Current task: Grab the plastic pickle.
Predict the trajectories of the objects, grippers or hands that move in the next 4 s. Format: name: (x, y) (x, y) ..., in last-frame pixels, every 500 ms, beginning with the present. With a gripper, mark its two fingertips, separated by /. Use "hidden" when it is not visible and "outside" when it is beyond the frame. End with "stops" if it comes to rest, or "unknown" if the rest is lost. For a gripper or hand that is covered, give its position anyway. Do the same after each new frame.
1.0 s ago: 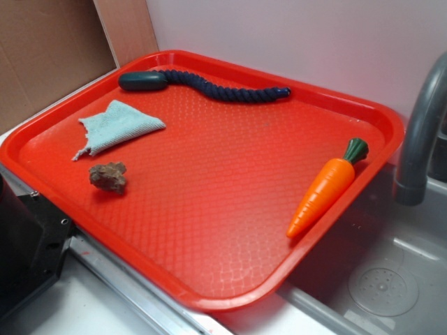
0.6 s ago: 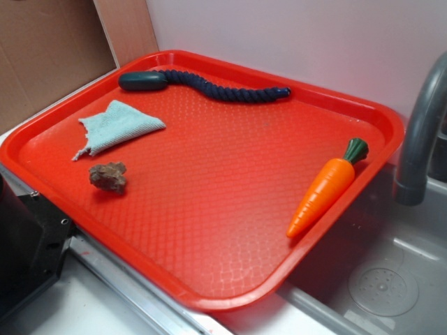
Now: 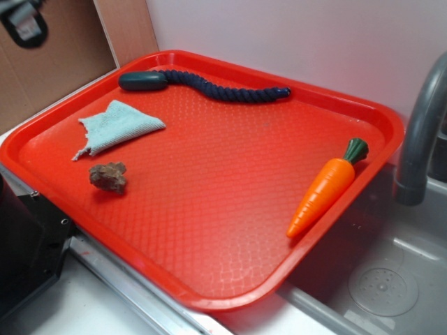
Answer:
dark green plastic pickle: (142, 81) (142, 81) (142, 81) (143, 81) (145, 80) (143, 84) (141, 90) (126, 73) (102, 43)
robot's right gripper: (14, 9)/(38, 32) (69, 34)/(82, 64) (111, 51)/(114, 83) (138, 64)/(138, 93) (148, 73)/(146, 98) (145, 80)/(141, 100) (144, 88)/(141, 104) (139, 94)/(144, 110) (108, 45)/(125, 55)

